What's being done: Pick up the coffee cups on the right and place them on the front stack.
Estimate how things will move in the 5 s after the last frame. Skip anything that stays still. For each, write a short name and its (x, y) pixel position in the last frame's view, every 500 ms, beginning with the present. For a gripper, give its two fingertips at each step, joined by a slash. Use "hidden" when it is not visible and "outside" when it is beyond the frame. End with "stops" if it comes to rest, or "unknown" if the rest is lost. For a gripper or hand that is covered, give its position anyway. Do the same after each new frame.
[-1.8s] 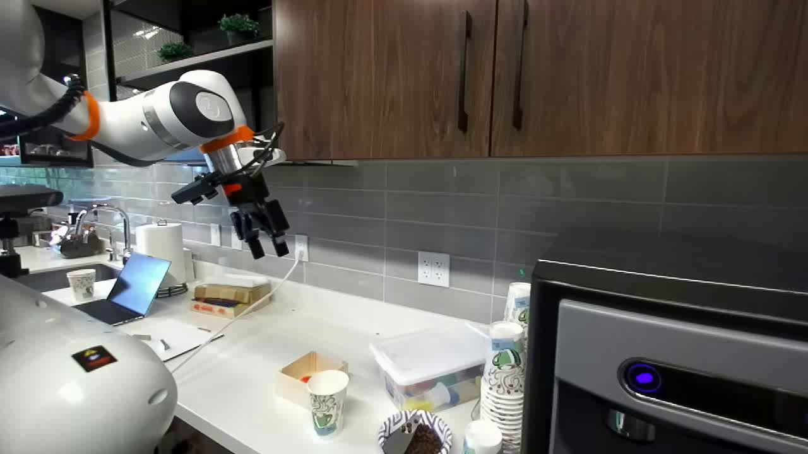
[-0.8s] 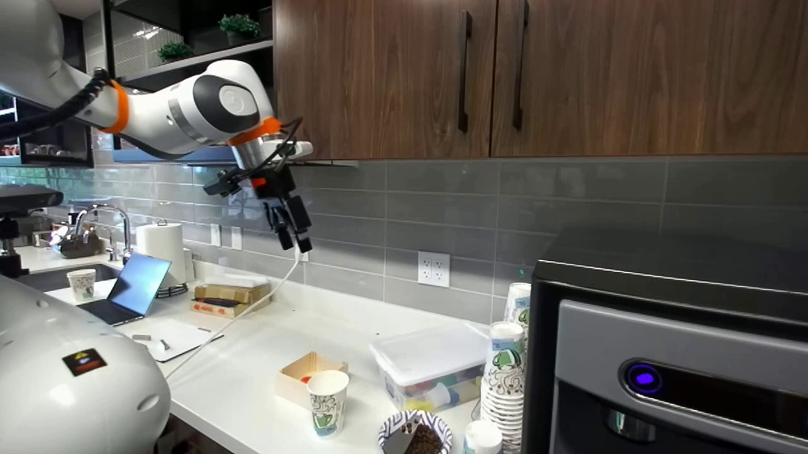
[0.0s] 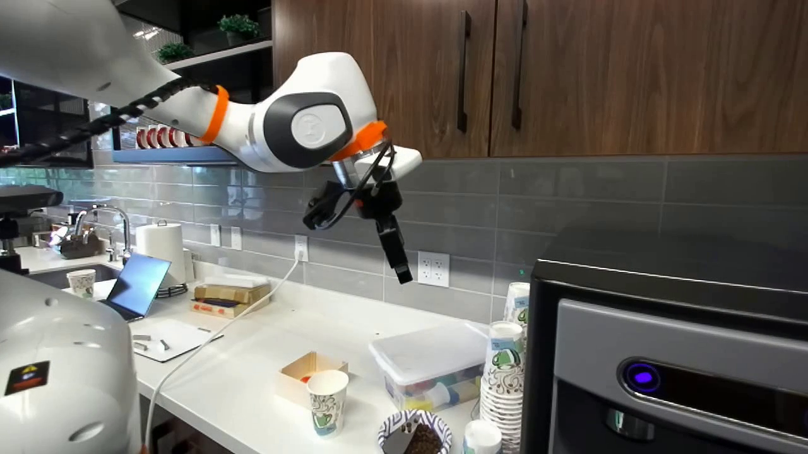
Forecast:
gripper: (407, 280)/(400, 257) (448, 328)/(451, 292) (457, 368)/(469, 327) (451, 428)/(472, 384) (442, 453)/(468, 409) outside/(467, 425) outside/(477, 434) outside/(487, 435) outside/(484, 446) outside/(482, 449) outside

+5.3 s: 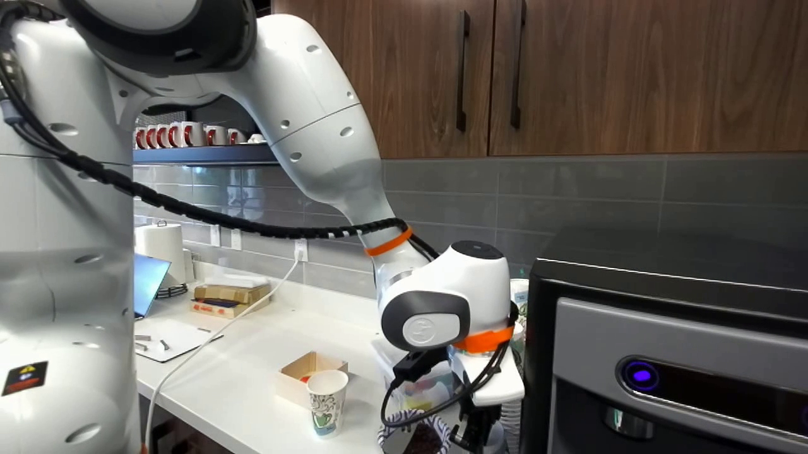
short stack of paper cups: (485, 446) (472, 422) (452, 354) (450, 284) (468, 265) (487, 274) (502, 282) (506, 292) (502, 296) (502, 300) (502, 309)
gripper: outside (461, 418)/(463, 417) (431, 341)/(433, 340) (433, 262)/(434, 261) (450, 250)/(451, 249) (476, 261)/(477, 260) (496, 268)/(496, 267) (499, 276)/(500, 275) (494, 278)/(495, 277) (494, 281)/(495, 281) (494, 290)/(495, 289)

